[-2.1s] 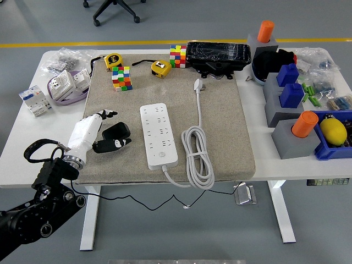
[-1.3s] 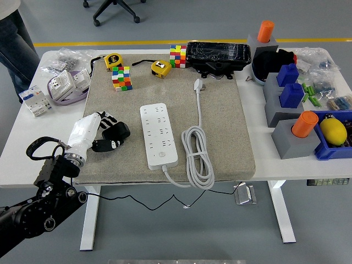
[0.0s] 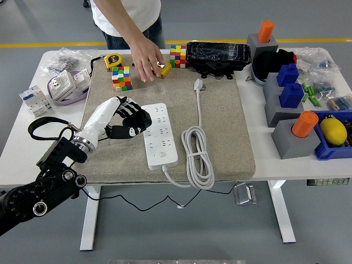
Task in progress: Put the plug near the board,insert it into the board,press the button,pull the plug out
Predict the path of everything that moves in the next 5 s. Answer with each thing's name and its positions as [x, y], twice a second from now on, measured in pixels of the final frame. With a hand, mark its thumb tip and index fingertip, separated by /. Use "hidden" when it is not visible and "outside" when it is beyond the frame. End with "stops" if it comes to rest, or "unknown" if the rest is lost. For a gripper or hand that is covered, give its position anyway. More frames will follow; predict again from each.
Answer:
black power adapter plug: [137, 122] [142, 131] [140, 130] [138, 133] stops
left robot hand: [145, 129]/[140, 108] [148, 139]/[144, 117] [146, 138]/[142, 116] [142, 140]/[139, 118] [142, 140]/[139, 118] [141, 141]/[137, 119] [142, 140]/[139, 116] [144, 136]/[142, 109] [151, 130]/[137, 105] [146, 142]/[135, 121] [148, 144]/[136, 128]
human hand on the left: [163, 64]/[159, 76] [169, 97]/[164, 107] stops

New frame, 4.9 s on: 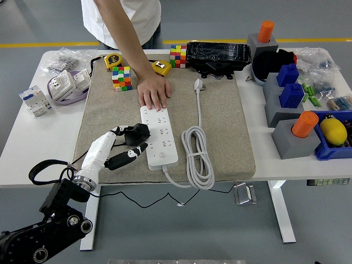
black power adapter plug: [137, 134] [139, 132] [141, 130] [144, 129] stops
left robot hand: [147, 145]/[135, 129] [153, 143]/[139, 126] [161, 139]/[146, 121] [171, 140]/[159, 121] [175, 141]/[163, 121] [174, 141]/[162, 122] [173, 143]/[161, 124] [176, 146]/[165, 128] [180, 142]/[170, 124] [182, 137]/[174, 118] [183, 159]/[180, 142]
human hand on the left: [170, 97]/[165, 107] [171, 97]/[166, 107] [171, 97]/[166, 108] [165, 106]/[167, 113] [164, 108]/[167, 116] [163, 108]/[167, 116] [163, 108]/[167, 116] [164, 108]/[167, 117] [164, 108]/[167, 116] [166, 108]/[167, 116] [173, 107]/[170, 116]

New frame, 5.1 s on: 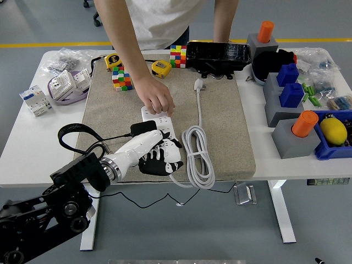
left robot hand: [183, 163]/[181, 147] [165, 179]/[173, 149] [163, 183]/[171, 154] [161, 181]/[167, 153] [160, 183]/[167, 154] [158, 183]/[166, 155] [165, 169]/[171, 143] [177, 142]/[178, 125] [176, 128]/[171, 118] [177, 136]/[171, 122] [171, 160]/[171, 138]
human hand on the left: [174, 107]/[170, 116] [187, 108]/[183, 116] [188, 108]/[184, 117] [188, 108]/[184, 117] [189, 108]/[185, 117] [183, 107]/[179, 117] [171, 106]/[170, 117] [164, 107]/[166, 116] [166, 108]/[156, 113] [169, 112]/[140, 111] [169, 114]/[140, 114]

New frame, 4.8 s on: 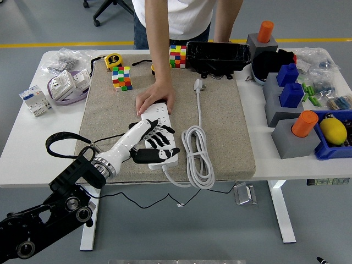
left robot hand: [179, 150]/[174, 132] [159, 175]/[165, 147] [158, 179]/[164, 151] [159, 179]/[165, 152] [169, 161]/[173, 133] [175, 137]/[174, 120] [173, 130]/[167, 118] [174, 130]/[167, 117] [172, 130]/[165, 116] [164, 133]/[157, 108] [158, 137]/[150, 109]
human hand on the left: [169, 113]/[140, 114] [169, 114]/[140, 114] [156, 114]/[139, 125] [147, 117]/[142, 134] [145, 121]/[149, 137] [143, 119]/[147, 136] [143, 118]/[148, 135] [144, 114]/[148, 129] [153, 101]/[150, 108] [163, 105]/[158, 111] [167, 106]/[161, 112]
human hand on the right: [213, 49]/[223, 54] [213, 49]/[223, 54] [211, 27]/[211, 34] [185, 56]/[185, 68] [148, 120]/[157, 136] [146, 119]/[156, 136] [146, 119]/[157, 136] [149, 117]/[158, 134] [165, 104]/[171, 117] [198, 61]/[207, 68] [209, 47]/[219, 52]

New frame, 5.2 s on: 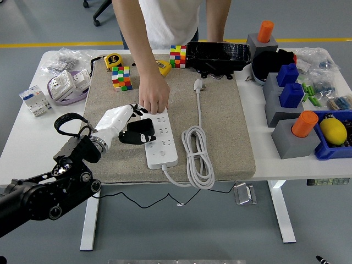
black power adapter plug: [141, 129] [141, 129] [141, 126] [133, 128] [119, 135] [117, 136] stops
left robot hand: [156, 138]/[147, 112] [152, 136]/[144, 117] [151, 131]/[145, 112] [142, 132]/[137, 113] [128, 138]/[124, 120] [128, 139]/[124, 122] [132, 106]/[117, 81] [82, 86]/[73, 81] [62, 83]/[56, 82] [57, 82]/[51, 80] [52, 80]/[46, 79]
human hand on the left: [167, 107]/[161, 112] [168, 108]/[162, 112] [168, 108]/[162, 113] [168, 108]/[162, 112] [168, 107]/[162, 112] [130, 4]/[120, 7] outside outside outside outside outside
human hand on the right: [208, 48]/[218, 53] [208, 48]/[218, 53] [208, 48]/[218, 53] [208, 48]/[218, 53] [208, 48]/[218, 53] [208, 50]/[218, 54] [156, 32]/[162, 36] outside outside outside outside

